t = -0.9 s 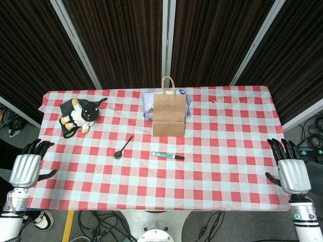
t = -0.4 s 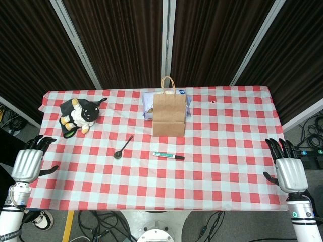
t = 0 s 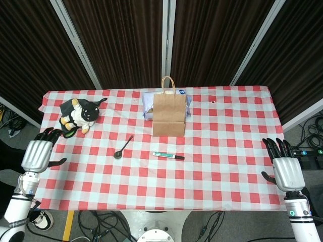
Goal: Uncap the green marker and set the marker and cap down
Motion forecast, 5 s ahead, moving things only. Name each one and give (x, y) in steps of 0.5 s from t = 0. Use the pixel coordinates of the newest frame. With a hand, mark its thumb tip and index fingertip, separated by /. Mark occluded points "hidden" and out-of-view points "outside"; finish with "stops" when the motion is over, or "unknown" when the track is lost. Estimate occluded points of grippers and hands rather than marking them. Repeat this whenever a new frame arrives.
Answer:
green marker: (166, 155) (166, 155) (166, 155) (166, 155) (166, 155) (166, 155) (166, 156) (166, 156) (166, 152) (161, 144) (158, 139)
black marker cap: (180, 158) (180, 158) (180, 158) (180, 158) (180, 158) (180, 158) (180, 159) (180, 158) (180, 152) (176, 142) (172, 137)
left hand: (66, 159)/(64, 132) (98, 137)/(100, 112) (138, 141)/(143, 123) (155, 154)/(159, 141) (165, 162)/(169, 151) (164, 161)/(170, 151) (161, 160)/(167, 153) (161, 159)/(166, 153) (160, 155)/(164, 149) (155, 147)/(157, 141) (152, 143)/(153, 137)
right hand: (262, 172)/(263, 139) (257, 170)/(257, 138) (256, 170)/(255, 138) (258, 171)/(259, 139) (260, 172)/(261, 140) (260, 172)/(261, 140) (261, 173)/(263, 141) (261, 173)/(263, 141) (259, 172)/(260, 140) (234, 160)/(229, 133) (196, 149)/(186, 130)

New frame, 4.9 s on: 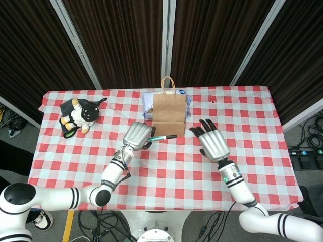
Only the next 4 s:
green marker: (157, 139) (159, 142) (159, 142) (159, 143) (157, 145) (148, 150) (147, 160) stops
black marker cap: (172, 137) (174, 140) (174, 140) (174, 141) (177, 141) (191, 144) (199, 150) (199, 150) (199, 147)
left hand: (151, 143)/(152, 136) (154, 145)/(155, 139) (154, 146)/(155, 139) (154, 147)/(155, 140) (152, 148)/(153, 142) (143, 153)/(144, 147) (141, 161)/(144, 151) (119, 153)/(121, 135) (90, 142)/(86, 122)
right hand: (200, 150)/(190, 129) (179, 146)/(171, 132) (175, 145)/(170, 135) (174, 144)/(170, 137) (176, 144)/(174, 138) (190, 147)/(189, 141) (199, 155)/(195, 144) (212, 159)/(207, 139) (231, 157)/(230, 133)

